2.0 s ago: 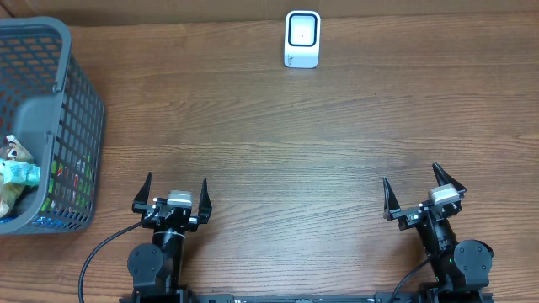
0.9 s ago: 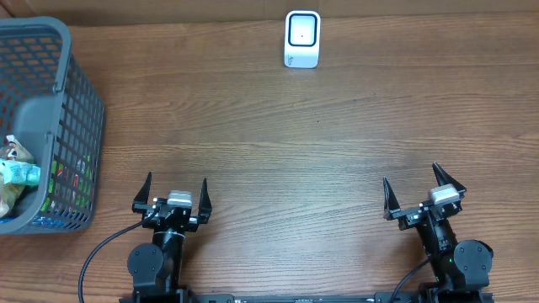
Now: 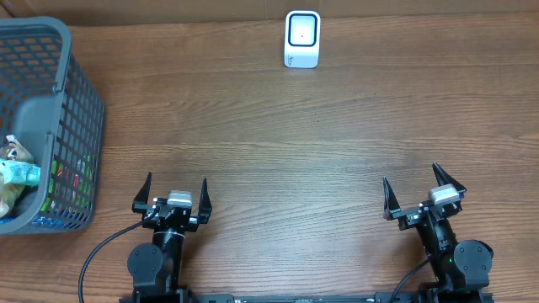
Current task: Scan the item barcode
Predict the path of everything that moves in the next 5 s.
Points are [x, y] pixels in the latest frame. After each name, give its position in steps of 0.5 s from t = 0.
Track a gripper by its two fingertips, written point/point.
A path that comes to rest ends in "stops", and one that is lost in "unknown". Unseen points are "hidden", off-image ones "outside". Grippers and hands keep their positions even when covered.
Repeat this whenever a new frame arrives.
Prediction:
teal wipes packet: [19, 173] [19, 173] [19, 173] [19, 173] hidden hidden [19, 173] [19, 173] [19, 173] [19, 173] [17, 160]
robot's left gripper: [153, 174]/[199, 179] [153, 174]/[199, 179] [160, 172]/[206, 181] [144, 131]/[199, 149] [152, 56]/[201, 72] [120, 54]/[171, 51] outside outside/[29, 134] outside/[15, 153] outside/[17, 150] [27, 167]/[28, 166]
robot's right gripper: [386, 178]/[432, 164] [386, 177]/[433, 164] [380, 181]/[423, 165] [389, 165]/[441, 134] [382, 108]/[424, 90] [365, 99]/[401, 89] [365, 101]/[401, 91] [365, 102]/[401, 94] [365, 98]/[401, 91] [365, 92]/[401, 84] [365, 88]/[401, 80]

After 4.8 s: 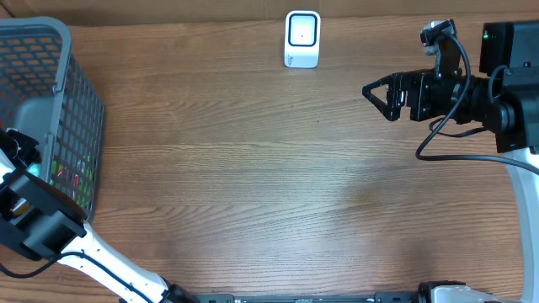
teal wipes packet: [19, 173] [13, 141] [7, 116] [151, 95] [228, 158] [254, 182] [270, 190] stops
beige and brown snack bag: hidden [3, 135] [1, 100] [160, 54] [222, 135] [226, 155] stops
robot's left gripper: [27, 177]/[34, 168] [0, 132]/[1, 131] outside [130, 51]/[131, 50] [236, 160]/[237, 160] [199, 115]/[234, 106] outside/[5, 98] [13, 197]/[27, 163] [63, 208]/[74, 185] [33, 173]/[33, 173] outside
robot's right gripper: [365, 91]/[400, 83] [365, 87]/[401, 78] [365, 86]/[401, 78] [364, 83]/[399, 76] [363, 81]/[400, 75] [363, 76]/[400, 69] [362, 84]/[398, 78] stops

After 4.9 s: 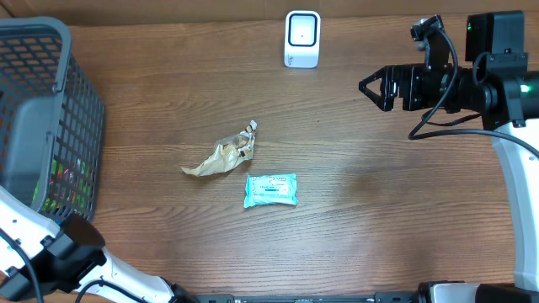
beige and brown snack bag: [225, 153] [225, 153] [225, 153] [225, 153] [225, 153] [214, 164] [185, 156] [173, 149] stops
green snack bag: [66, 185] [66, 185] [42, 167] [18, 133] [157, 131] [229, 176] [226, 190] stops
robot's left gripper: outside [29, 204]/[47, 165] [63, 189]/[63, 189] outside [172, 94]/[172, 94] [232, 173]/[235, 173] [188, 115]/[222, 110] outside/[9, 130] [0, 184]/[21, 149] [29, 209]/[43, 178] [42, 231]/[50, 205]

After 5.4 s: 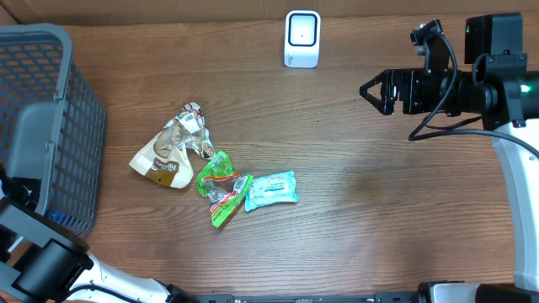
teal wipes packet: [271, 190] [271, 190] [271, 190] [271, 190] [265, 193] [257, 196] [249, 199] stops
green snack bag: [223, 188] [223, 188] [223, 188] [223, 188] [217, 189] [209, 191] [200, 192] stops
long blue cookie packet: [40, 215] [42, 217] [77, 163] [113, 108] [159, 119] [209, 146] [259, 173] [271, 167] stops
robot's left gripper: [42, 216]/[42, 215] [49, 225]/[50, 224] outside [90, 99]/[90, 99] [252, 129]/[252, 129] [306, 178]/[306, 178] [268, 177]/[269, 177] [261, 124]/[289, 123] [191, 80]/[215, 73] [176, 88]/[224, 72] [176, 88]/[224, 72]
robot's right gripper: [362, 92]/[397, 88] [362, 91]/[397, 87] [362, 91]/[398, 87] [362, 89]/[398, 85] [362, 88]/[398, 84] [362, 88]/[398, 84] [362, 88]/[398, 84] [362, 85]/[397, 80] [292, 117]/[312, 112] [264, 141]/[275, 136] [268, 146]/[271, 145]

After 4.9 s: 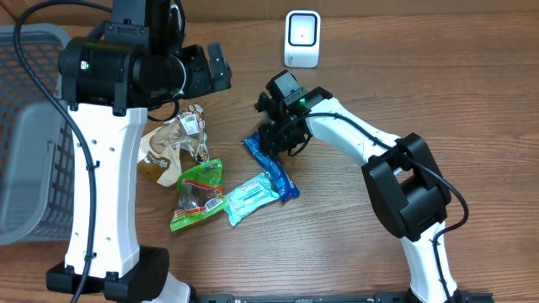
long blue cookie packet: [272, 166] [289, 167] [281, 160] [297, 159] [312, 158] [316, 157] [320, 157] [322, 146] [334, 134] stops
robot's right gripper: [262, 149]/[268, 147] [291, 148]/[291, 148] [277, 134]/[292, 131] [279, 138]/[287, 138] [328, 141]/[343, 143] [331, 124]/[356, 122] [290, 170]/[310, 161] [283, 158]/[305, 149] [313, 115]/[338, 112] [335, 128]/[355, 121] [329, 142]/[342, 136]

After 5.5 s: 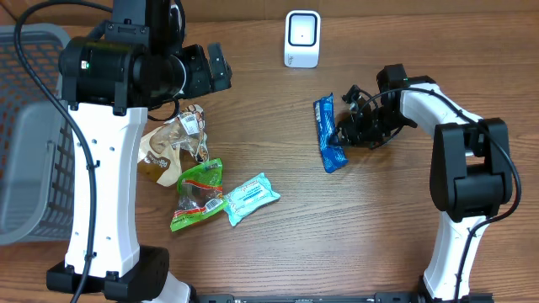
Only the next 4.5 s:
long blue cookie packet: [328, 133] [312, 139] [329, 114] [328, 8] [322, 14] [318, 21] [324, 26] [321, 26] hidden [426, 98]
robot's right gripper: [328, 142]/[340, 143] [305, 143]/[317, 143] [339, 113]/[340, 113] [338, 21]/[338, 21] [330, 21]/[330, 21] [328, 26]/[328, 26] [331, 31]/[331, 31] [330, 39]/[330, 39] [359, 38]/[359, 38] [425, 103]/[425, 103]

